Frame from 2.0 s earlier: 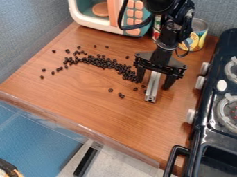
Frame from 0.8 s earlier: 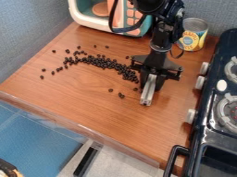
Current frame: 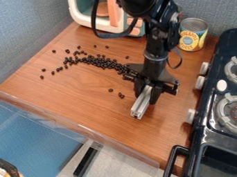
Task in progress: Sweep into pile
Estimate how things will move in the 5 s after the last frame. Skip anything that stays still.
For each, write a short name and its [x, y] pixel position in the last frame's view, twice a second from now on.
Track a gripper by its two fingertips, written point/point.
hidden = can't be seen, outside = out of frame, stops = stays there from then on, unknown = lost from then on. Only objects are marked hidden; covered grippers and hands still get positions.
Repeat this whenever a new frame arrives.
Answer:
silver aluminum bar: [147, 94] [146, 98] [143, 91] [138, 84] [127, 77] [113, 72] [101, 68] [92, 65] [87, 64] [87, 63] [89, 62]
dark coffee beans: [101, 66] [101, 66] [101, 66] [101, 65] [97, 64] [90, 62] [84, 61] [79, 61] [75, 61] stops
black robot gripper: [138, 98]/[152, 104] [137, 101]/[151, 107] [136, 95]/[148, 101] [130, 87]/[143, 93] [118, 81]/[133, 86] [103, 76]/[118, 80] [93, 74]/[106, 75] [84, 71]/[99, 73] [79, 69]/[94, 71] [80, 68]/[95, 70] [82, 67]/[97, 69]

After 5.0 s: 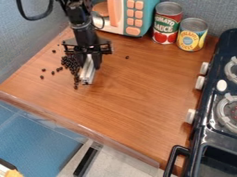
silver aluminum bar: [89, 62] [115, 64] [134, 66] [144, 65] [146, 62] [142, 60] [136, 58] [126, 56] [117, 54] [109, 55] [103, 59]
black robot gripper: [82, 67]/[97, 69] [107, 70]/[123, 72] [127, 73]/[142, 74] [137, 73]/[151, 73] [140, 71]/[153, 70] [136, 69]/[150, 67] [131, 66]/[144, 64] [122, 64]/[134, 61] [113, 62]/[125, 58] [106, 64]/[117, 59] [100, 68]/[111, 62]

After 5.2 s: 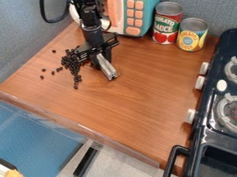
silver aluminum bar: [100, 60] [103, 57] [107, 53] [110, 50] [117, 49] [115, 47] [108, 48] [101, 51] [96, 54] [91, 56] [98, 49]
black robot gripper: [97, 69]/[109, 64] [101, 66]/[112, 60] [104, 63]/[116, 57] [107, 59]/[119, 53] [113, 59]/[125, 53] [112, 56]/[122, 49] [105, 57]/[115, 50] [98, 60]/[108, 53] [93, 63]/[103, 55] [88, 65]/[99, 57] [95, 59]/[106, 52]

